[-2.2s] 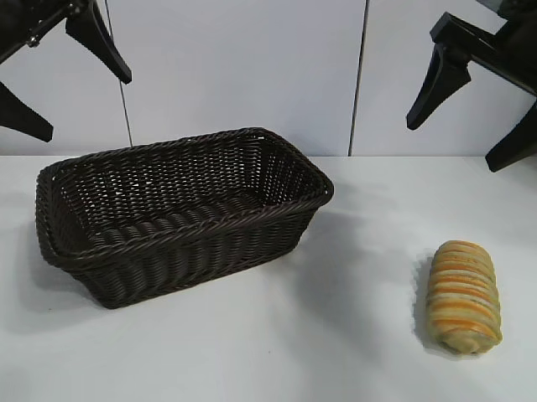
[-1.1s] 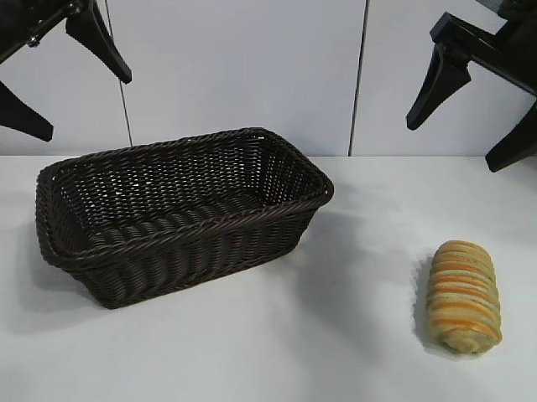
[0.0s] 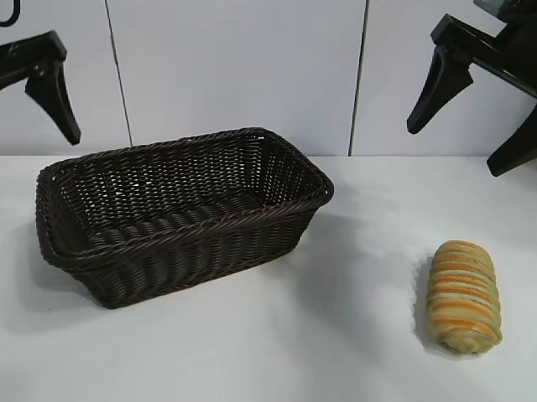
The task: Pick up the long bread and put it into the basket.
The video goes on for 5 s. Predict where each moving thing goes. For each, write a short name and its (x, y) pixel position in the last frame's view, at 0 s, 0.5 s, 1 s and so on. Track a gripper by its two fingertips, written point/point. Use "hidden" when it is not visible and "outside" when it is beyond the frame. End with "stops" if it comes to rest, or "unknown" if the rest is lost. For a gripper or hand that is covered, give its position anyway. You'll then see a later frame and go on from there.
dark wicker basket: (184, 215) (184, 215) (184, 215) (185, 218) (187, 207) (226, 178) (240, 193) (237, 211) (238, 219) stops
left gripper: (76, 142)/(0, 172) (95, 195)/(10, 225) (102, 237)/(26, 262) (79, 244)/(55, 249) (82, 214)/(59, 217) (118, 177)/(96, 180) (133, 188)/(112, 191) (141, 194)/(102, 200) (154, 187)/(89, 197) (143, 146)/(62, 155) (117, 97)/(35, 100)

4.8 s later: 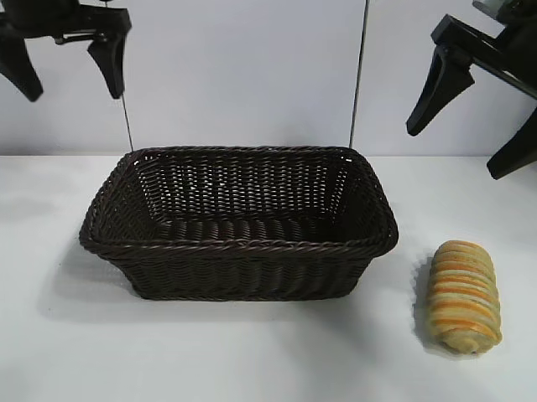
right gripper: (411, 134)/(493, 177) (411, 135)/(493, 177) (412, 135)/(493, 177) (412, 135)/(493, 176) (412, 136)/(493, 176) (412, 136)/(493, 175) (412, 137)/(493, 175) (412, 137)/(493, 175) (412, 137)/(493, 176) (413, 137)/(493, 177) (423, 138)/(506, 174)

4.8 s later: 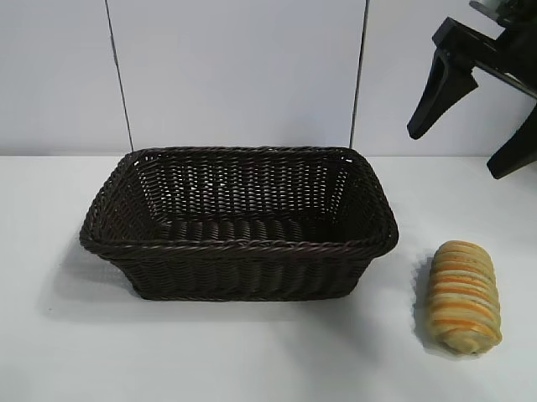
long striped bread: (463, 297) (463, 297) (463, 297) (463, 297) (467, 279) (474, 242) (482, 204) (421, 164) (326, 163) (278, 197) (274, 224)
right gripper: (413, 137)/(493, 177) (445, 141)/(532, 170) (450, 185)/(534, 213) (455, 228)/(535, 256) (464, 238)/(532, 261) (476, 210)/(520, 226) (488, 182)/(509, 191) (429, 145)/(441, 151) (333, 144)/(344, 150) (268, 154)/(306, 163) (238, 135)/(322, 151)

